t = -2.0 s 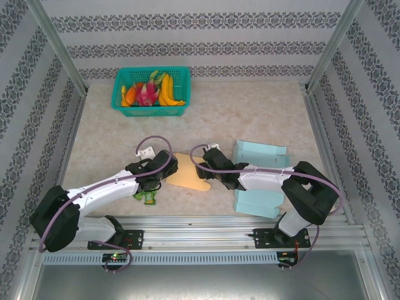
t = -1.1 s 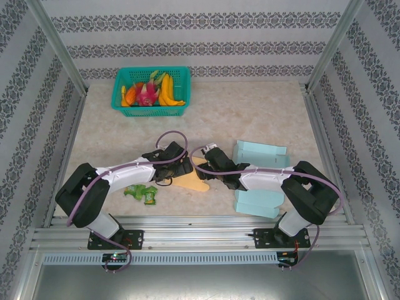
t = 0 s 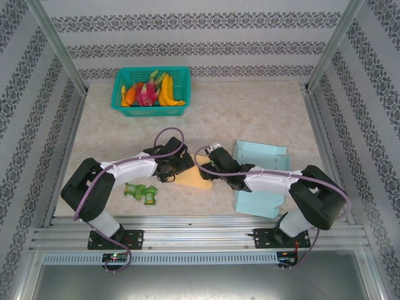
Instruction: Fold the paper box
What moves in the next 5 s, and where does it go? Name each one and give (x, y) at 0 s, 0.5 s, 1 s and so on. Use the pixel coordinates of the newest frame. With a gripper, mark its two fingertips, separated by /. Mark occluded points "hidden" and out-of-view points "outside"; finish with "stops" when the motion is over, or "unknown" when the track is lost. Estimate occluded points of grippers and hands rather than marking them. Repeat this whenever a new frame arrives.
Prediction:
orange paper box: (191, 169) (191, 169) (191, 169) (191, 169) (191, 169) (191, 167) (192, 165) (192, 163) (193, 160) stops
robot's left gripper: (170, 175)/(188, 165) (170, 174)/(188, 165) (170, 174)/(188, 164) (170, 174)/(188, 164) (170, 173)/(188, 164) (170, 172)/(188, 162) (171, 170)/(189, 161) (172, 168)/(190, 159) (174, 165)/(192, 157) (175, 164)/(193, 156) (176, 163)/(194, 155)
robot's right gripper: (203, 167)/(216, 162) (203, 180)/(214, 177) (198, 186)/(210, 184) (196, 187)/(205, 186) (198, 187)/(206, 185) (198, 186)/(206, 184) (199, 183)/(207, 181) (203, 178)/(211, 176) (205, 173)/(213, 171) (205, 168)/(214, 166) (206, 164)/(216, 162)

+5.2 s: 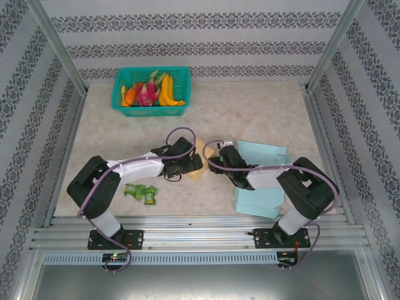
robot's left gripper: (178, 170)/(197, 164) (170, 153)/(191, 149) (184, 143)/(202, 142) (191, 149)/(208, 147) (190, 150)/(208, 148) (177, 153)/(194, 147) (174, 163)/(191, 157) (181, 168)/(199, 163) (180, 167)/(199, 161) (179, 169)/(198, 163) (173, 158)/(192, 152)
robot's right gripper: (212, 160)/(221, 159) (226, 154)/(226, 154) (217, 158)/(217, 158) (215, 158)/(215, 158) (214, 154)/(214, 154) (216, 153)/(216, 153) (210, 181)/(210, 181) (204, 178)/(204, 178) (201, 178)/(201, 178) (205, 176)/(205, 176) (220, 156)/(220, 156)

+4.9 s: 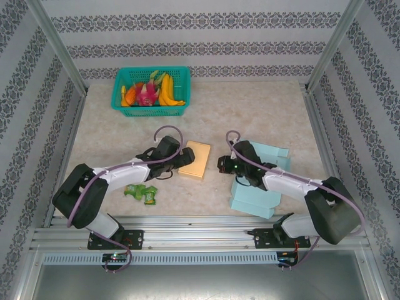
orange paper box: (194, 161) (194, 161) (194, 157) (192, 161) (192, 161) (192, 161) (188, 153) (183, 146) (179, 139) (174, 135) (174, 136)
robot's left gripper: (171, 162)/(190, 156) (180, 148)/(199, 144) (187, 149)/(206, 145) (177, 142)/(197, 137) (161, 163)/(180, 154) (172, 170)/(190, 161) (178, 166)/(194, 158) (172, 150)/(187, 141) (159, 134)/(174, 124) (156, 131)/(172, 123) (153, 127)/(171, 119)
robot's right gripper: (219, 162)/(219, 162) (213, 153)/(213, 153) (209, 153)/(209, 153) (211, 162)/(211, 162) (209, 148)/(220, 146) (200, 148)/(211, 146) (200, 150)/(210, 148) (198, 152)/(207, 150) (185, 137)/(195, 136) (182, 135)/(192, 134) (188, 135)/(198, 134)

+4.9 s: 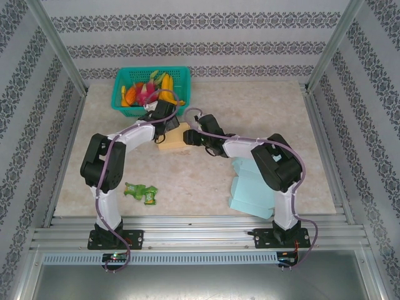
light blue paper box blank: (258, 179) (258, 179) (258, 179) (258, 179) (256, 175) (249, 165) (231, 142) (216, 138) (216, 140) (219, 145) (220, 149)
robot's left gripper: (154, 129)/(171, 121) (156, 136)/(176, 130) (177, 162)/(197, 162) (213, 156)/(234, 159) (226, 153)/(243, 157) (229, 149)/(229, 149) (205, 127)/(205, 127) (191, 127)/(191, 127) (189, 126)/(189, 126) (191, 130)/(191, 131) (192, 132)/(193, 132)
robot's right gripper: (186, 135)/(197, 135) (205, 138)/(217, 139) (235, 161)/(248, 162) (252, 169)/(271, 172) (256, 174)/(275, 179) (254, 174)/(273, 179) (250, 160)/(272, 161) (230, 126)/(239, 112) (238, 123)/(241, 110) (242, 120)/(243, 109) (239, 124)/(239, 119)

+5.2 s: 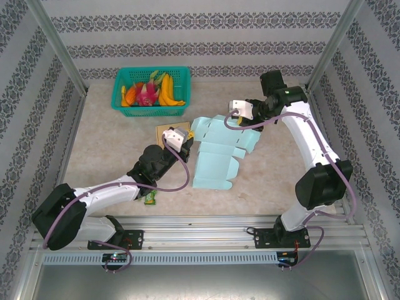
light blue paper box blank: (221, 150) (222, 156) (224, 163) (224, 162) (223, 162) (222, 162) (222, 163) (221, 164) (220, 162) (217, 159) (216, 159)
robot's left gripper: (192, 132)/(193, 132) (175, 127)/(181, 128) (191, 132)/(195, 132) (204, 134)/(206, 133) (212, 136)/(214, 136) (211, 133)/(215, 132) (210, 154)/(215, 156) (212, 152)/(216, 153) (188, 147)/(192, 147) (189, 148)/(193, 148) (202, 148)/(205, 148)
robot's right gripper: (239, 122)/(239, 122) (236, 129)/(236, 129) (236, 137)/(236, 137) (236, 135)/(236, 135) (236, 136)/(236, 136) (234, 137)/(234, 137) (234, 138)/(234, 138) (236, 140)/(236, 140) (235, 140)/(235, 140) stops

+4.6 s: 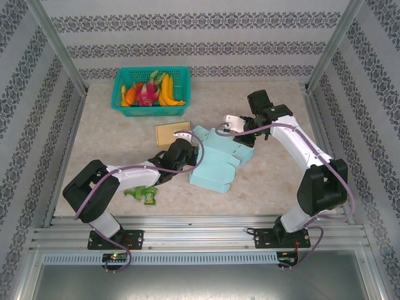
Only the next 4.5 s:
light blue paper box blank: (217, 159) (216, 159) (220, 163) (215, 167) stops
robot's left gripper: (192, 147)/(195, 148) (203, 147)/(206, 148) (194, 149)/(198, 150) (166, 154)/(173, 155) (171, 159)/(180, 162) (173, 161)/(181, 164) (178, 157)/(186, 161) (182, 156)/(188, 159) (186, 158)/(191, 160) (190, 159)/(194, 161)
robot's right gripper: (234, 138)/(234, 138) (233, 137)/(233, 137) (235, 139)/(235, 139) (222, 140)/(222, 140) (216, 138)/(216, 138) stops

